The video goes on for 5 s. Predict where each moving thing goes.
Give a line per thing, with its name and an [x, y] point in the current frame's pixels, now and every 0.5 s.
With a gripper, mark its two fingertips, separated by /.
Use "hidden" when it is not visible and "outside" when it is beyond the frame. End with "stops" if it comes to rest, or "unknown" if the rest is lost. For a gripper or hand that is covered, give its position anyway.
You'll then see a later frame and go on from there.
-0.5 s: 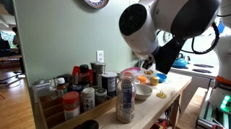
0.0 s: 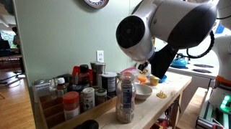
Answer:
small brown food pieces: [144, 72] hidden hidden hidden hidden hidden hidden hidden [139, 92] stops

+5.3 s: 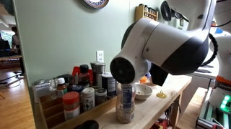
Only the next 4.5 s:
clear plastic cup: hidden [139, 74] [141, 73] [145, 71] [146, 69] [145, 73] [144, 78] [148, 82] [150, 83] [150, 83]
gripper: [150, 58]/[150, 58] [148, 63]/[148, 63] [146, 63]/[146, 63] [147, 64]/[147, 64] [149, 64]/[149, 64] [150, 65]/[149, 66] [147, 73]/[147, 73] [150, 76]/[150, 76] [152, 78]/[151, 78] [151, 73]/[149, 77]

